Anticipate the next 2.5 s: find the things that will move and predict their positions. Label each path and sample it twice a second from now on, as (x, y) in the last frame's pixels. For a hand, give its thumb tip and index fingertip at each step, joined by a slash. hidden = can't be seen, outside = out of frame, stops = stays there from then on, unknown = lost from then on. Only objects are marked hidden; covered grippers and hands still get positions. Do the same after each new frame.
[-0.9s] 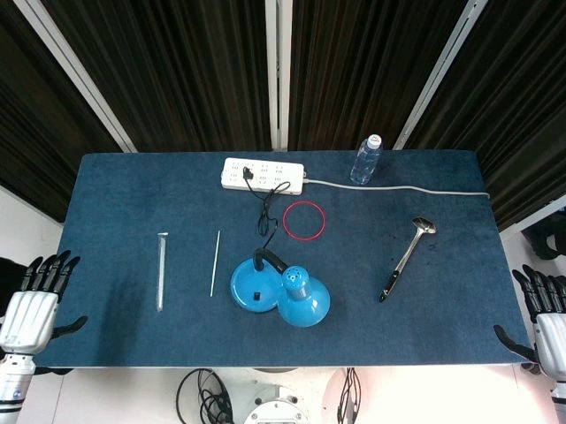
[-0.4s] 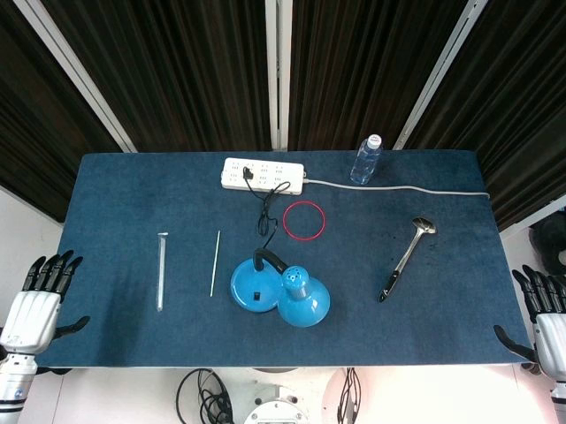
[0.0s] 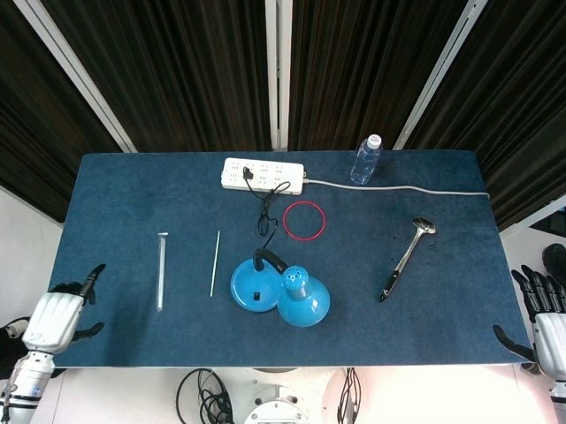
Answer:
left robot hand: (103, 324)/(104, 265) (170, 328)/(190, 289) (214, 328)/(239, 295) (225, 325)/(252, 293) (229, 328)/(257, 296) (231, 329)/(256, 298)
right robot hand: (494, 327)/(513, 271) (493, 328)/(511, 272) (502, 328)/(524, 272) (505, 326)/(526, 270) stops

